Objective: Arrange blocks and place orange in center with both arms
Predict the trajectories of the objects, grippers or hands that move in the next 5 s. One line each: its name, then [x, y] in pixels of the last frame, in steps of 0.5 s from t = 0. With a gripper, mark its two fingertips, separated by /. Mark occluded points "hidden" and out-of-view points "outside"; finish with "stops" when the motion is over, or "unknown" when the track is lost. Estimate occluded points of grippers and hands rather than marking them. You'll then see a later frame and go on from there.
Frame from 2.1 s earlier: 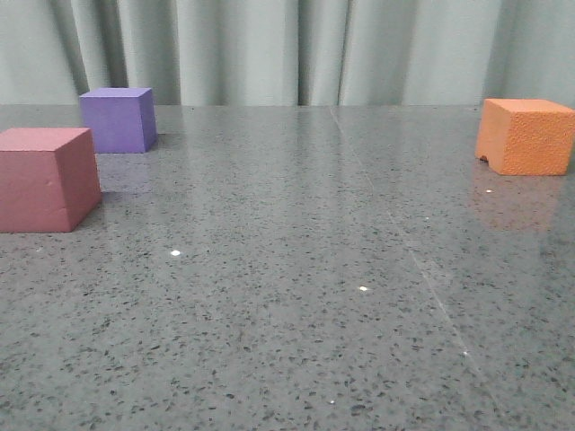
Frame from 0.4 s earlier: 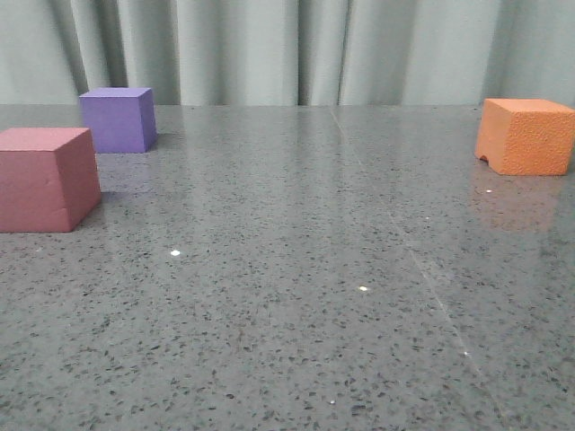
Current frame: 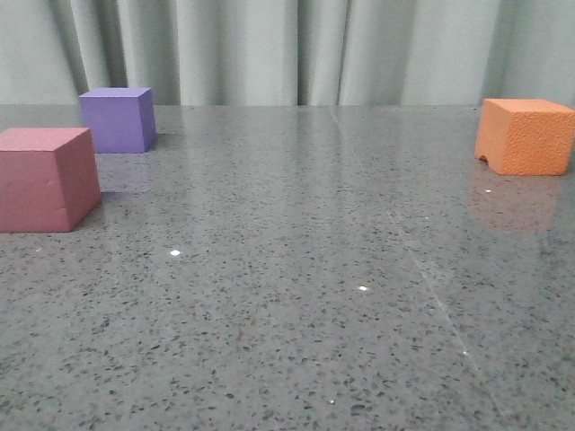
orange block: [526, 136] [526, 136] [526, 136] [526, 136] [525, 136] [514, 128] [437, 88] [299, 79] [254, 139] [250, 142] [250, 142]
right gripper: outside outside outside [490, 50]/[571, 49] [477, 129]/[554, 126] [473, 131]/[542, 123] [395, 89]/[477, 78] [258, 82]/[337, 76] [214, 142]/[290, 143] [224, 132]/[313, 138] [331, 91]/[414, 94]

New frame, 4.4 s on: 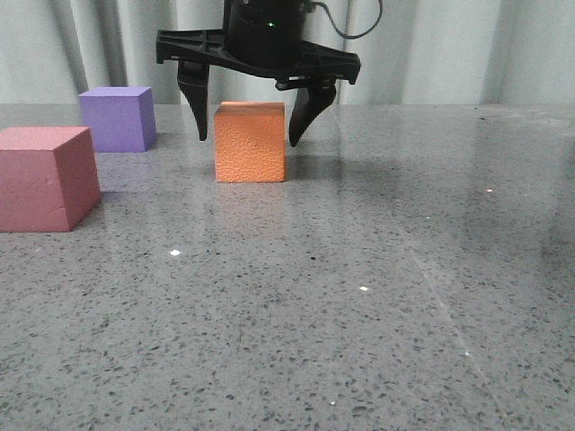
right gripper: [203, 140]/[293, 146] [310, 99]/[394, 103] [417, 58]/[494, 60] [554, 35]/[573, 35] outside outside outside outside outside outside outside

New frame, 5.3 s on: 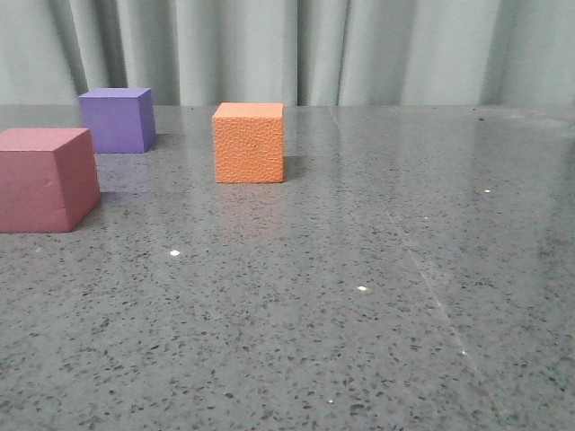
left gripper: outside outside outside outside outside outside outside outside [216, 55]/[316, 39] [216, 92]/[314, 84] [216, 133]/[300, 132]

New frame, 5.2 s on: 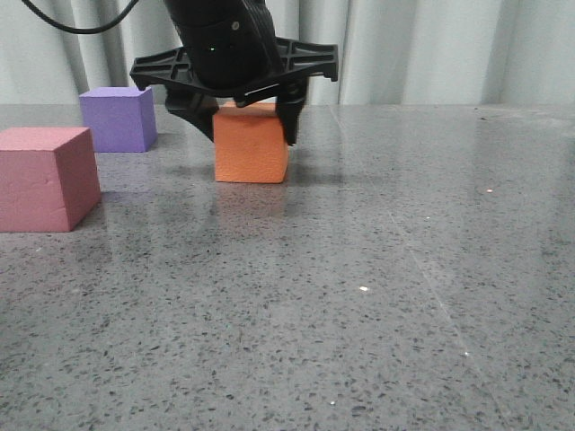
orange block: [251, 143] [189, 95] [128, 48] [87, 95] [86, 119] [88, 130] [90, 139] [91, 145] stops
left gripper: [217, 143]/[292, 145] [150, 91]/[230, 97] [83, 39]/[168, 49] [42, 88]/[127, 99] [41, 112]/[124, 122] [40, 117]/[132, 123] [38, 119]/[141, 119] [37, 120]/[146, 117] outside outside outside

